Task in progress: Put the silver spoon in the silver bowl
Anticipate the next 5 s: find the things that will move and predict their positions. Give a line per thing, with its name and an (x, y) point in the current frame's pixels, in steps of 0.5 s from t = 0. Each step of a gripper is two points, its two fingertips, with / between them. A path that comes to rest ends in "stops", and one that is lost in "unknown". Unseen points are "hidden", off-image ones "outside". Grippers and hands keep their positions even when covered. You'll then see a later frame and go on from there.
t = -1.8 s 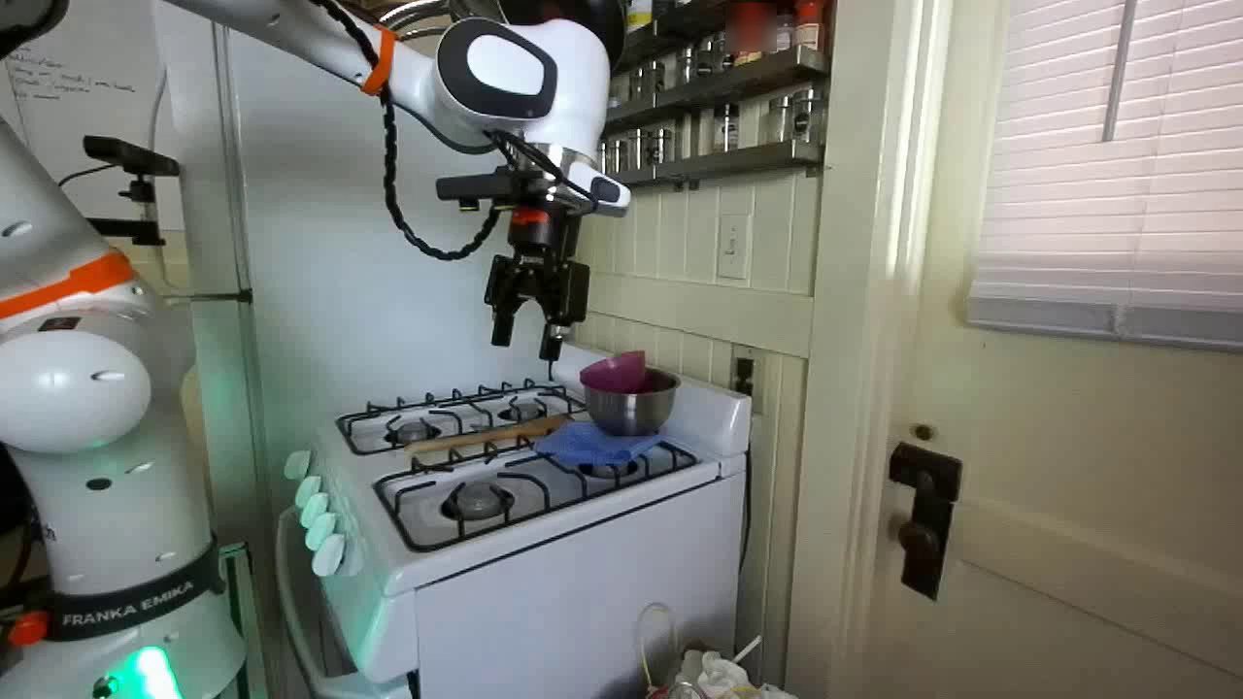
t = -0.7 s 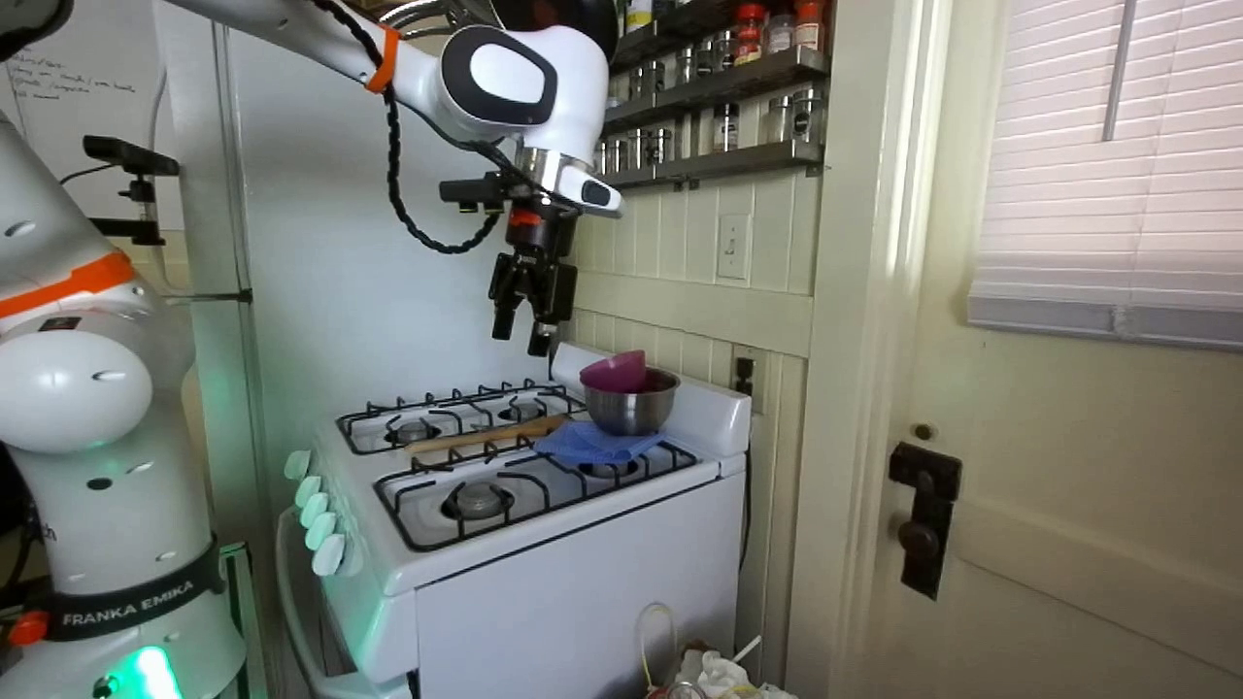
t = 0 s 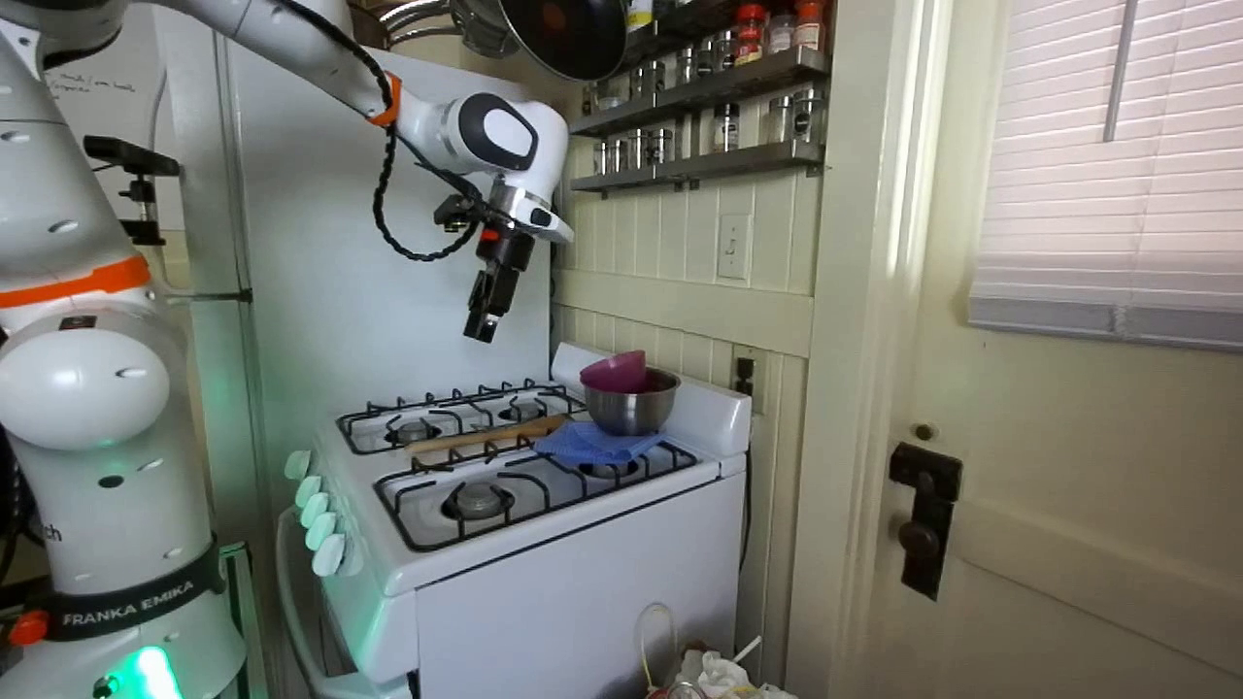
gripper: (484, 342)/(472, 339) (484, 348)/(469, 346) (504, 372)/(491, 367) (517, 390)/(504, 386) (526, 401)/(515, 392) (509, 420)/(499, 407) (521, 413)/(509, 403) stops

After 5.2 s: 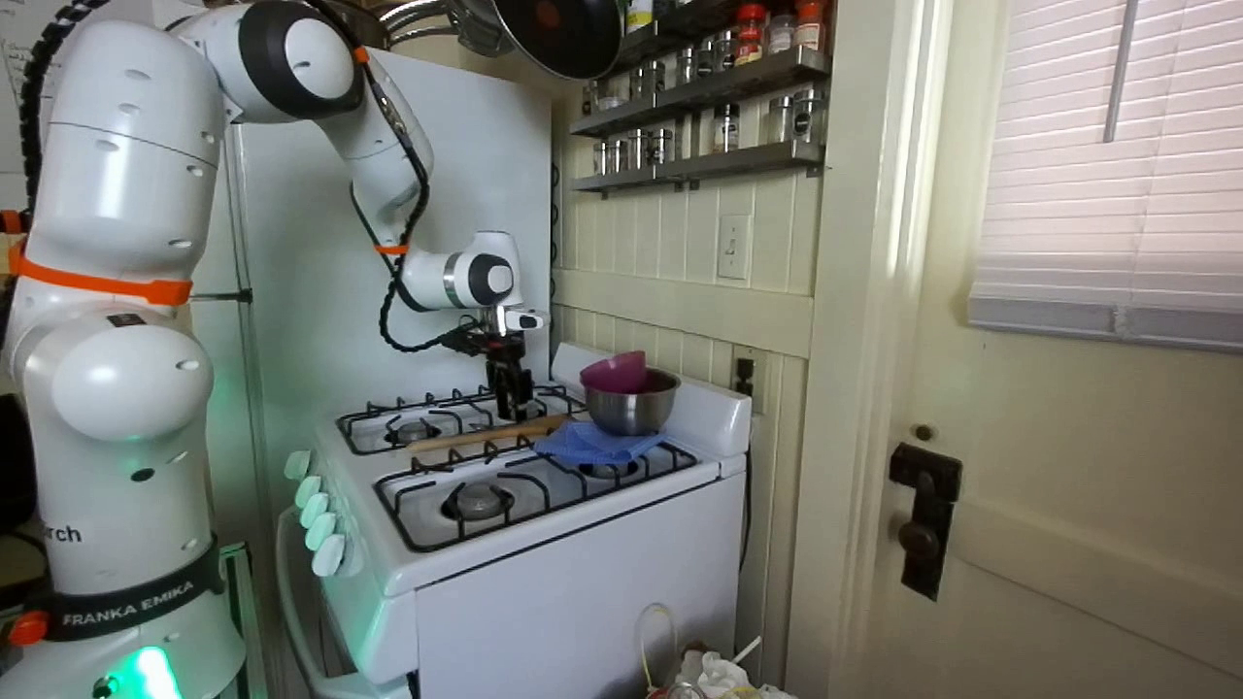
silver spoon: (511, 423) (511, 423) (511, 423) (509, 420) (509, 407) (513, 386) (523, 368) (546, 357) (559, 345) (567, 325) (577, 296)
gripper: (522, 420)/(505, 413) (522, 425)/(504, 418) (521, 427)/(504, 418) (519, 428)/(514, 424) (515, 425)/(514, 424) (518, 402)/(517, 401) (534, 375)/(533, 375) (557, 367)/(558, 367) (566, 351)/(568, 351) (565, 338)/(568, 338) (561, 328)/(564, 328)

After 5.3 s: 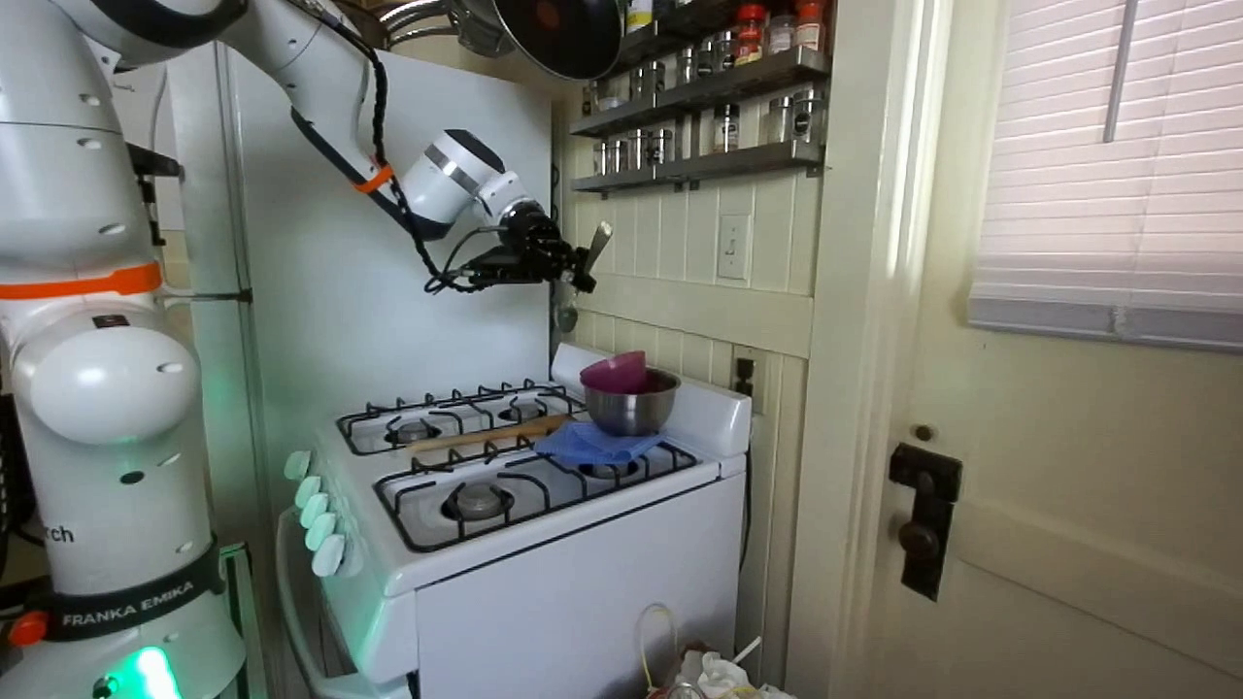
silver spoon: (583, 278) (631, 263) (661, 276) (678, 295) (692, 319) (692, 330) (686, 340) (676, 337) (670, 335) (669, 341) (668, 351)
gripper: (590, 286)/(592, 286) (642, 268)/(644, 268) (675, 289)/(677, 288) (687, 302)/(688, 301) (700, 329)/(702, 328) (703, 339)/(704, 338) (697, 345)/(698, 344) (683, 342)/(684, 342) (679, 342)/(680, 341) (679, 343)/(680, 343) (677, 361)/(678, 360)

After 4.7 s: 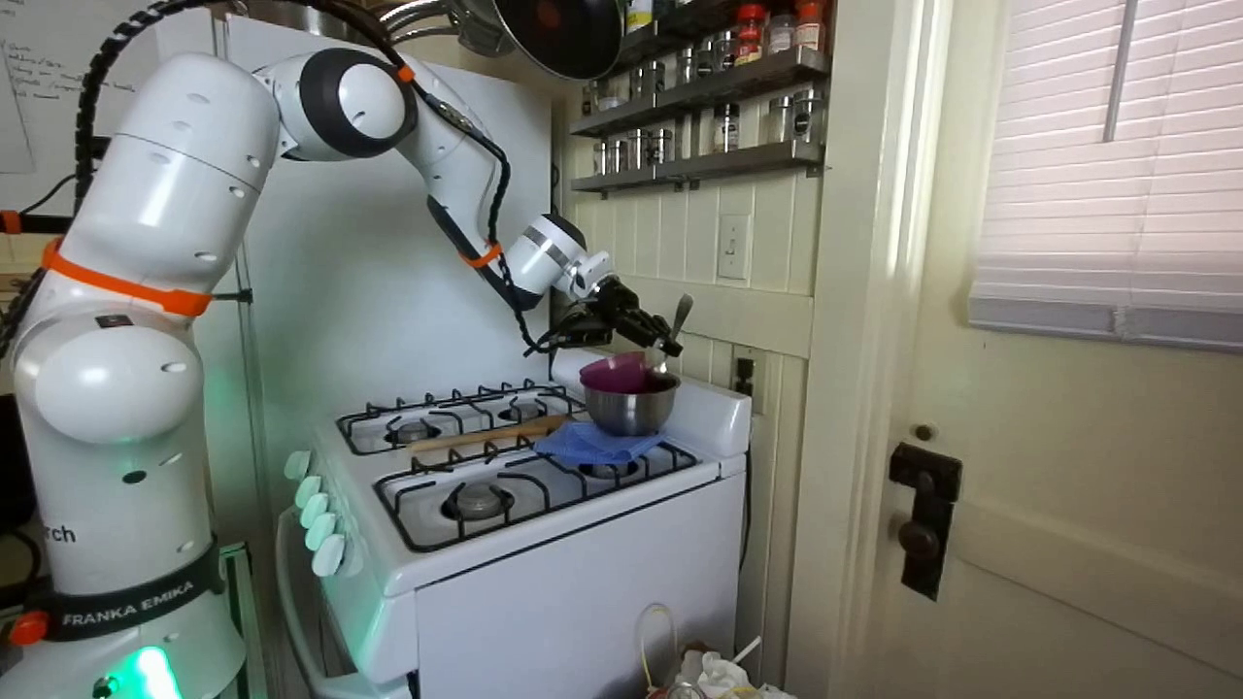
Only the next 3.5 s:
silver spoon: (668, 344) (668, 351) (668, 351) (670, 368) (672, 381) (649, 388) stops
gripper: (678, 350)/(679, 350) (676, 363)/(678, 363) (680, 359)/(681, 359) (674, 360)/(682, 360) (662, 351)/(683, 352) (647, 316)/(673, 318) (611, 289)/(637, 296) (559, 297)/(593, 306)

